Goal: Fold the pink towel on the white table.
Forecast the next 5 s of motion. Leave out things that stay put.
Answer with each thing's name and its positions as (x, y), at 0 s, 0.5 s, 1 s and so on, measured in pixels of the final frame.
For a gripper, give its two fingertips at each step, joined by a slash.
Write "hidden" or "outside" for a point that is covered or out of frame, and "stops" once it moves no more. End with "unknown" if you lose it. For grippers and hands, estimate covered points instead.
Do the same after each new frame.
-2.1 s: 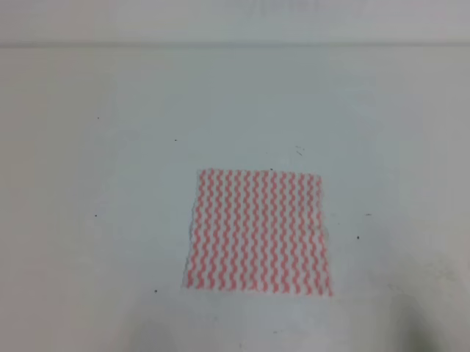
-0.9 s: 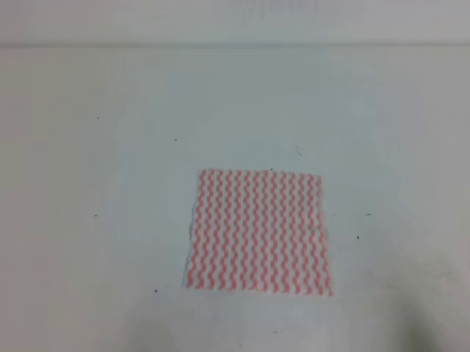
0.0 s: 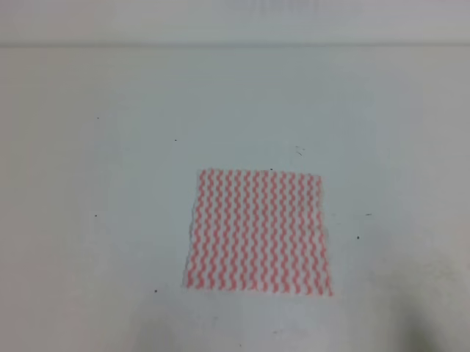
robot's left gripper: outside outside outside outside outside outside (44, 240)/(44, 240) (132, 230)/(132, 230) (164, 227)/(164, 227) (172, 235)/(172, 235) (173, 236)/(173, 236)
robot's right gripper: outside outside outside outside outside outside outside (401, 260)/(401, 260) (326, 261)/(329, 261) (317, 268)/(345, 277) (317, 279)/(348, 291)

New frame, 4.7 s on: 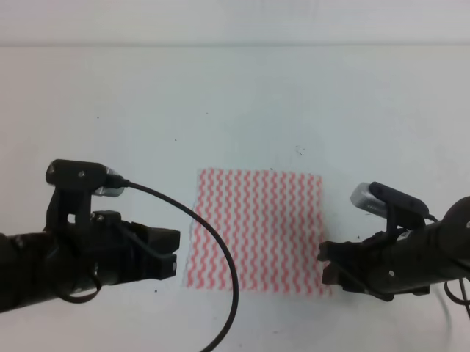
pink zigzag towel: (259, 232) (259, 232) (259, 232) (259, 232) (259, 232) (258, 230) (256, 228) (255, 223) (254, 218) stops
robot's left gripper: (173, 236)/(173, 236) (173, 236)/(173, 236) (174, 238)/(174, 238) (174, 238)/(175, 238) (176, 239)/(176, 239) (176, 240)/(176, 240) (172, 235)/(172, 235) (179, 247)/(180, 249) (182, 245)/(200, 286) (177, 240)/(191, 295) (180, 248)/(190, 301)
robot's right gripper: (317, 274)/(348, 286) (314, 280)/(345, 292) (309, 293)/(340, 305) (307, 291)/(337, 303) (311, 289)/(333, 299) (319, 287)/(322, 288) (308, 255)/(308, 255) (303, 220)/(303, 220) stops

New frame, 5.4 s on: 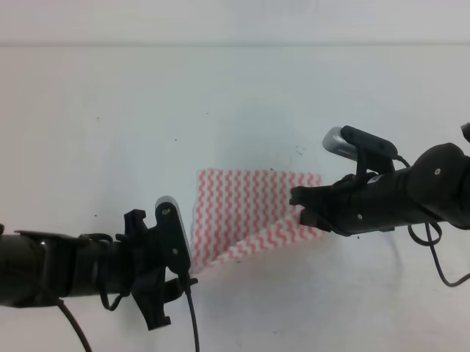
pink zigzag towel: (253, 216) (254, 216) (255, 213) (259, 207) (262, 202) (263, 200) (264, 200) (265, 199) stops
robot's left gripper: (181, 248)/(190, 297) (185, 265)/(188, 281) (198, 262)/(198, 262) (203, 228)/(203, 228) (200, 199)/(200, 199) (204, 187)/(204, 187) (204, 198)/(204, 198) (205, 200)/(205, 200) (205, 194)/(205, 194) (206, 186)/(206, 186) (207, 185)/(208, 185)
robot's right gripper: (304, 218)/(304, 218) (304, 217)/(304, 217) (304, 217)/(304, 217) (307, 208)/(307, 208) (318, 196)/(318, 196) (309, 187)/(309, 187) (313, 187)/(313, 187) (316, 180)/(316, 180) (317, 178)/(317, 178) (315, 180)/(315, 180) (311, 176)/(311, 176)

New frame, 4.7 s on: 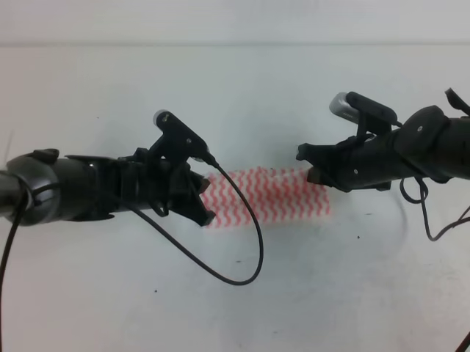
robot's left gripper: (206, 184)/(206, 184) (209, 185)/(209, 185) (208, 186)/(208, 186) (207, 184)/(207, 184) (205, 181)/(205, 181) (204, 184)/(204, 184) (207, 183)/(207, 183) (204, 175)/(206, 177) (187, 149)/(211, 173) (202, 124)/(222, 138) (219, 164)/(219, 165)

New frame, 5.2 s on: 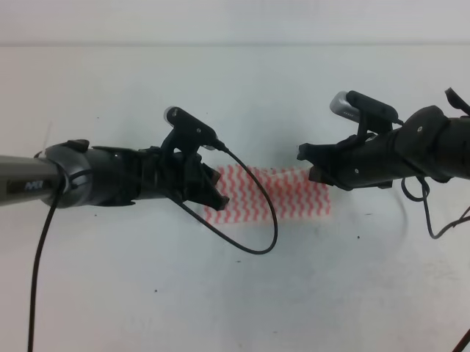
robot's left gripper: (218, 171)/(219, 172) (235, 167)/(235, 167) (262, 179)/(262, 179) (276, 184)/(276, 184) (279, 191)/(279, 191) (285, 184)/(285, 184) (291, 191)/(291, 191) (293, 191)/(294, 192) (289, 186)/(289, 186) stops

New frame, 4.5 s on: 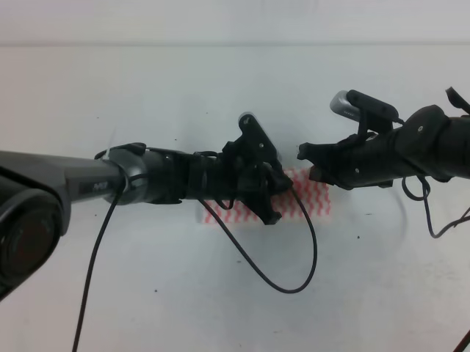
robot's left gripper: (290, 183)/(290, 183) (290, 184)/(290, 184) (290, 185)/(290, 185) (275, 150)/(276, 150) (251, 164)/(251, 164) (250, 173)/(250, 173) (249, 173)/(250, 173) (250, 173)/(250, 173) (255, 173)/(255, 173) (252, 200)/(252, 200) (251, 197)/(251, 197)
robot's right gripper: (313, 175)/(313, 175) (307, 170)/(319, 175) (305, 157)/(330, 167) (305, 148)/(319, 153) (309, 165)/(309, 165) (320, 168)/(320, 168) (321, 153)/(321, 153) (312, 164)/(312, 164) (313, 160)/(313, 160) (323, 159)/(323, 159) (322, 165)/(322, 165)

